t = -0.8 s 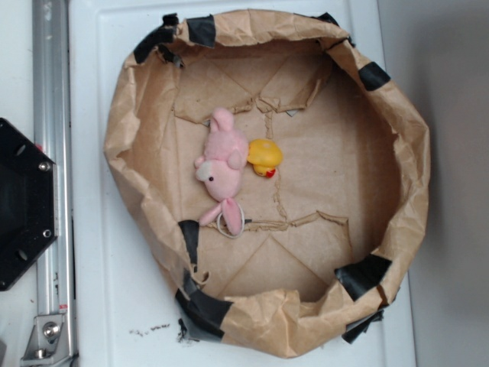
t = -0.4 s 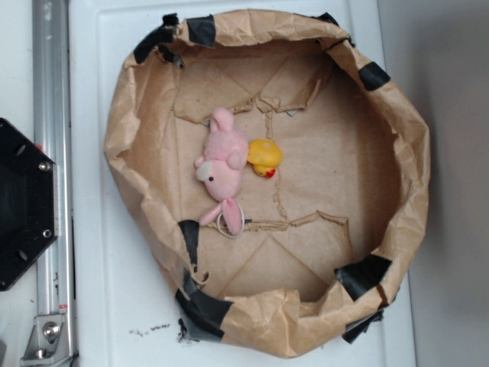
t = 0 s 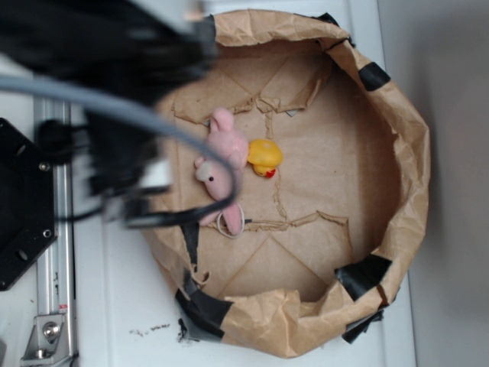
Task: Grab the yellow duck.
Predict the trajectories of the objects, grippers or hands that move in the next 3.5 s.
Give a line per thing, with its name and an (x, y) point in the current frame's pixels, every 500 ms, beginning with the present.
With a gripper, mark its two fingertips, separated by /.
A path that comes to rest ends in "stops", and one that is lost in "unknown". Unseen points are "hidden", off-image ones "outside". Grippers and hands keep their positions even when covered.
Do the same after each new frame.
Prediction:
yellow rubber duck: (264, 157) (264, 157) (264, 157) (264, 157) hidden hidden (264, 172) (260, 174)
black robot gripper: (149, 173)/(149, 103) (190, 174)/(191, 107) (231, 175)/(232, 111) (262, 171)/(265, 112) (255, 170)/(262, 117) (246, 197)/(257, 142) (255, 192)/(263, 152) (257, 192)/(263, 158)

